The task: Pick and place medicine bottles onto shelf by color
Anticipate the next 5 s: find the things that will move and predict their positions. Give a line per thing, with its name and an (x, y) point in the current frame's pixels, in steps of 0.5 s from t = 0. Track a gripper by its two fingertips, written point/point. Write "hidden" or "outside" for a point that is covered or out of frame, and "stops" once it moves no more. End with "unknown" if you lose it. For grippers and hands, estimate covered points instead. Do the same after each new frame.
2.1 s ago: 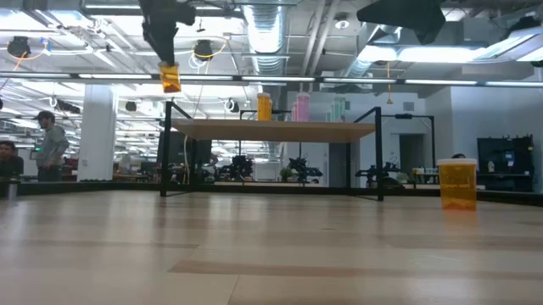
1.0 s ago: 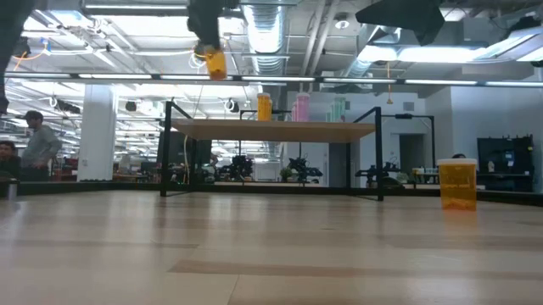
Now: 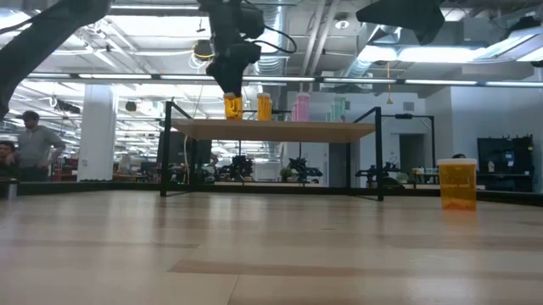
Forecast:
small orange medicine bottle: (233, 106) (226, 109) (223, 113) stops
robot's left gripper: (231, 99)/(236, 97) (224, 101)/(229, 99) (221, 108)/(225, 106) (221, 109)/(226, 107) (218, 111)/(224, 109) (217, 95)/(224, 93) (220, 13)/(226, 4) outside outside outside outside
robot's right gripper: outside/(358, 19) outside/(359, 17) outside/(361, 15) outside/(361, 15) outside/(361, 15) outside/(361, 15) outside/(377, 1) outside (461, 60)/(461, 87) (474, 108)/(481, 124) (484, 159)/(495, 172)

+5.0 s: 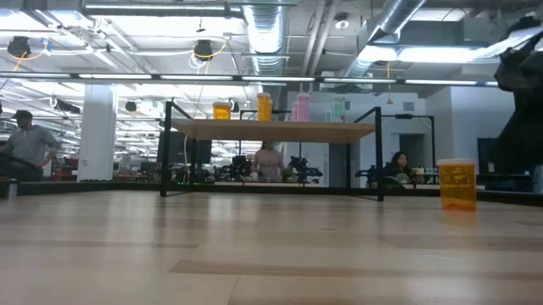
large orange medicine bottle: (457, 184) (457, 184) (457, 184) (455, 184) (451, 180) (428, 153) (371, 80) (343, 55) (319, 37) (303, 32) (298, 31)
robot's left gripper: outside outside outside outside outside (269, 28)/(270, 11) (296, 46)/(299, 30) (318, 34)/(325, 11) (324, 19)/outside (327, 10)/outside (325, 17)/outside
robot's right gripper: (484, 159)/(495, 172) (472, 177)/(481, 187) (452, 209)/(464, 207) (444, 206)/(457, 206) (445, 203)/(452, 204) (421, 178)/(428, 178) (356, 93)/(365, 99) (318, 59)/(326, 71) (309, 44)/(317, 60) (292, 46)/(301, 62) (286, 50)/(295, 65)

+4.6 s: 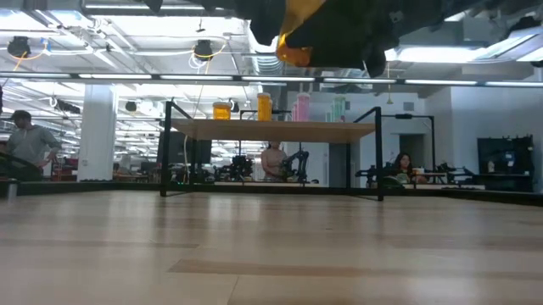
large orange medicine bottle: (300, 30) (298, 31) (285, 35) (270, 39) (253, 48) (233, 75) (220, 92) (216, 97) (216, 102) (217, 107) (217, 108)
robot's left gripper: (326, 14)/outside (325, 15)/outside (325, 12)/outside (305, 24)/(308, 10) (252, 47)/(263, 40) (229, 73)/(241, 70) (223, 83)/(235, 81) (213, 85)/(226, 81) (218, 94)/(230, 91) (217, 102)/(230, 98) (220, 104)/(236, 98)
robot's right gripper: (287, 47)/(296, 63) (286, 50)/(295, 65) (287, 46)/(296, 62) (292, 44)/(303, 66) (316, 28)/(323, 54) (311, 33)/(320, 57) (311, 33)/(320, 57) (312, 33)/(321, 57) (309, 35)/(319, 60) stops

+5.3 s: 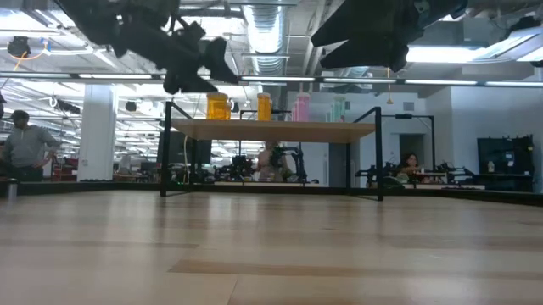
robot's left gripper: (219, 90)/(237, 83) (205, 27)/(211, 16) outside (141, 14)/(141, 14) (146, 49)/(146, 49) (145, 70)/(145, 70) (139, 67)/(139, 67) (146, 77)/(146, 77) stops
robot's right gripper: (312, 44)/(322, 66) outside/(336, 26) outside (400, 26)/(400, 33) (424, 41)/(423, 42) (432, 59)/(432, 59) (425, 77)/(424, 79) stops

